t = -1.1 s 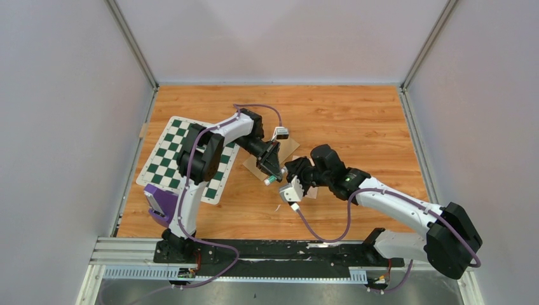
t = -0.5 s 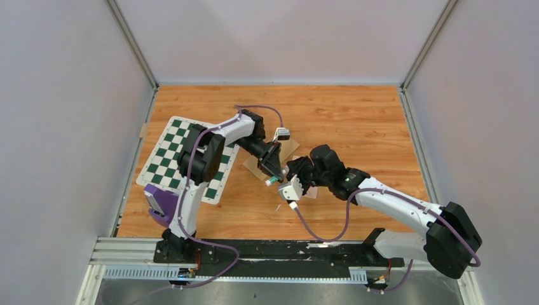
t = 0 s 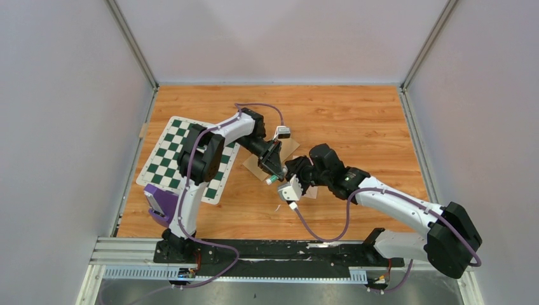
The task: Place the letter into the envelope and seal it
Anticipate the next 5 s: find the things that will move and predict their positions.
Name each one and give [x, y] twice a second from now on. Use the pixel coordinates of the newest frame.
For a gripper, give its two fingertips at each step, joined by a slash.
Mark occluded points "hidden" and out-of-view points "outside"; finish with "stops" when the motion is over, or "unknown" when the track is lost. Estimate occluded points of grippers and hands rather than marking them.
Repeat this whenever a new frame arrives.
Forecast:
green and white glue stick: [275, 176] [276, 176] [278, 176] [279, 175] [277, 160] [277, 124] [275, 117] [276, 131] stops
robot's left gripper: [284, 179]/[284, 178] [284, 179]/[285, 177] [286, 178]/[287, 176] [288, 178]/[290, 176] [282, 164]/[283, 163] [282, 125]/[283, 128] [281, 116]/[282, 119] [280, 133]/[281, 137] stops
robot's right gripper: [287, 170]/[284, 165] [288, 171]/[286, 167] [291, 172]/[288, 167] [293, 172]/[291, 167] [306, 150]/[306, 122] [310, 108]/[325, 95] [288, 124]/[294, 111] [286, 136]/[288, 120] [284, 140]/[284, 125] [283, 137]/[283, 127] [279, 137]/[279, 125]

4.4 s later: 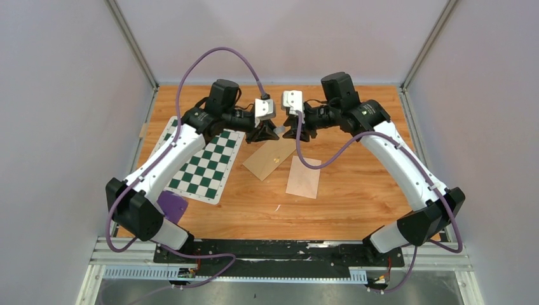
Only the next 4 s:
green and white glue stick: [276, 132] [277, 133] [277, 133] [278, 133] [280, 126] [328, 165] [350, 184] [353, 191] [348, 193]
robot's left gripper: [279, 134]/[279, 138] [281, 134]/[281, 138] [280, 136]/[280, 140] [280, 136]/[280, 140] [279, 124]/[281, 134] [268, 125]/[275, 149] [264, 131]/[273, 152] [259, 135]/[269, 151] [242, 117]/[259, 129]
robot's right gripper: [283, 137]/[283, 126] [279, 137]/[279, 126] [281, 136]/[281, 123] [281, 136]/[281, 130] [283, 127]/[285, 123] [333, 163]/[335, 159] [358, 180]/[360, 177] [349, 177]/[353, 173] [341, 132]/[357, 126]

